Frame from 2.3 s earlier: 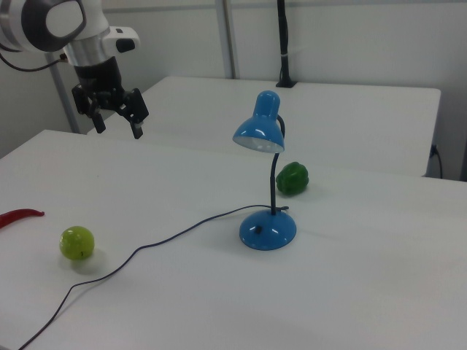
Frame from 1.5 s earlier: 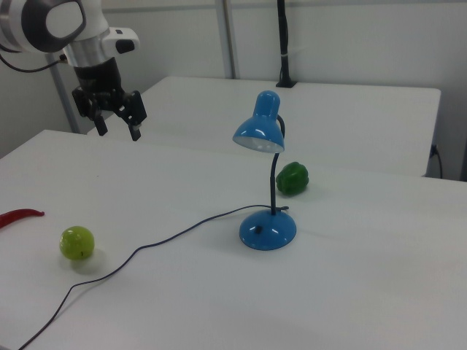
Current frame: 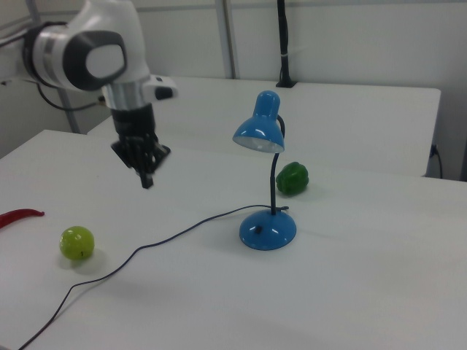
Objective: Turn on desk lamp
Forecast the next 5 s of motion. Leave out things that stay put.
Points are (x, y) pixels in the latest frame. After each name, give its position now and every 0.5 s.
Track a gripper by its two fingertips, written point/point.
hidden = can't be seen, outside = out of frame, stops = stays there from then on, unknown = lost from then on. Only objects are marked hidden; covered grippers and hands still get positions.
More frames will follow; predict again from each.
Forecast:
black robot gripper: (145, 187)/(150, 187) (187, 206)/(191, 206) (229, 225)/(232, 225) (248, 228)/(251, 229) (259, 229)/(262, 230) (264, 228)/(267, 229) (261, 228)/(264, 229) (258, 228)/(261, 229) stops

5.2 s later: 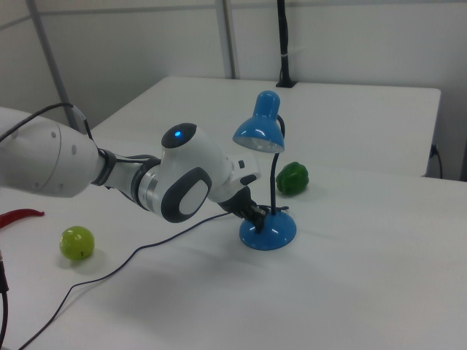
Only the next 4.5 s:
black robot gripper: (258, 228)/(260, 229) (258, 228)/(260, 229) (258, 228)/(261, 229) (259, 229)/(262, 230) (257, 233)/(260, 234) (231, 228)/(242, 232) (184, 212)/(209, 222) (143, 186)/(176, 198) (107, 155)/(142, 165) (100, 142)/(138, 151)

